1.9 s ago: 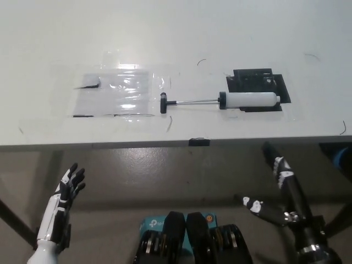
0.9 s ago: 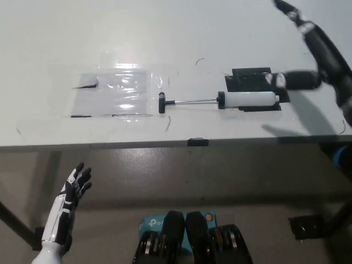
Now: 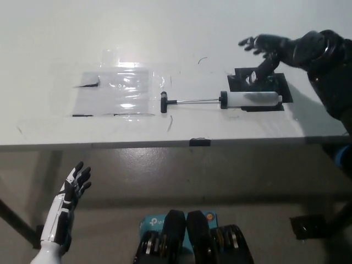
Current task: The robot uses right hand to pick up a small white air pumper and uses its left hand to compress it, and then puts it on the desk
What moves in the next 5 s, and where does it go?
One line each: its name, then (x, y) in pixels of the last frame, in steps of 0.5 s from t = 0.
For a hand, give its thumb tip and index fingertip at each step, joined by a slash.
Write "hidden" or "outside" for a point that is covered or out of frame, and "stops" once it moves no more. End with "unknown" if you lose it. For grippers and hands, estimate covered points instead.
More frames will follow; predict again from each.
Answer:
white air pump with black handle: (227, 100) (227, 100) (227, 100) (227, 100) (227, 100) (227, 100) (231, 78) (235, 68) (228, 53) (208, 59) (183, 67)
left robot hand: (67, 182)/(82, 162) (65, 184)/(81, 165) (63, 182)/(79, 163) (63, 182)/(78, 162) (62, 181)/(78, 161) (61, 180)/(76, 160) (57, 172)/(71, 152) (57, 169)/(72, 148) (55, 162)/(72, 139) (51, 157)/(70, 124) (26, 102)/(45, 70)
right robot hand: (247, 83)/(239, 44) (231, 108)/(222, 71) (237, 110)/(226, 72) (242, 113)/(229, 75) (244, 117)/(232, 78) (246, 113)/(238, 80) (246, 96)/(250, 70) (247, 90)/(245, 62) (239, 79)/(234, 45) (224, 83)/(214, 52) (208, 96)/(194, 58)

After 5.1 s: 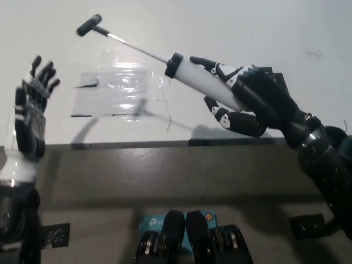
white air pump with black handle: (178, 68) (169, 100) (168, 117) (164, 130) (166, 138) (177, 142) (184, 148) (195, 139) (230, 93) (241, 54) (244, 87)
left robot hand: (20, 89)/(39, 57) (7, 62)/(29, 35) (22, 58)/(52, 23) (33, 65)/(70, 25) (47, 79)/(87, 34) (94, 103)/(123, 53) (131, 116)/(156, 62) (94, 105)/(115, 54) (28, 102)/(52, 48) (44, 156)/(70, 104) (56, 193)/(82, 145)
right robot hand: (205, 98)/(190, 59) (201, 129)/(181, 89) (199, 144)/(180, 106) (197, 155)/(175, 118) (194, 160)/(170, 124) (185, 156)/(158, 125) (180, 160)/(167, 132) (190, 152)/(175, 123) (230, 106)/(215, 77) (242, 68)/(228, 41) (242, 100)/(236, 73)

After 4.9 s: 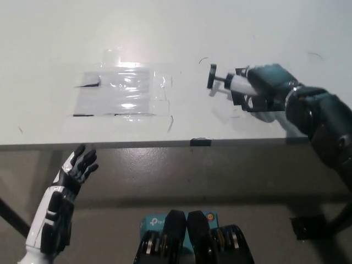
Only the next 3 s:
white air pump with black handle: (243, 85) (248, 96) stops
left robot hand: (57, 193)/(83, 145) (50, 197)/(76, 146) (51, 198)/(78, 147) (53, 196)/(79, 148) (56, 195)/(79, 157) (53, 191)/(73, 157) (49, 191)/(68, 158)
right robot hand: (242, 98)/(237, 74) (241, 107)/(234, 73) (238, 80)/(227, 32) (245, 78)/(267, 9) (244, 165)/(281, 83) (228, 194)/(262, 122) (217, 199)/(244, 136)

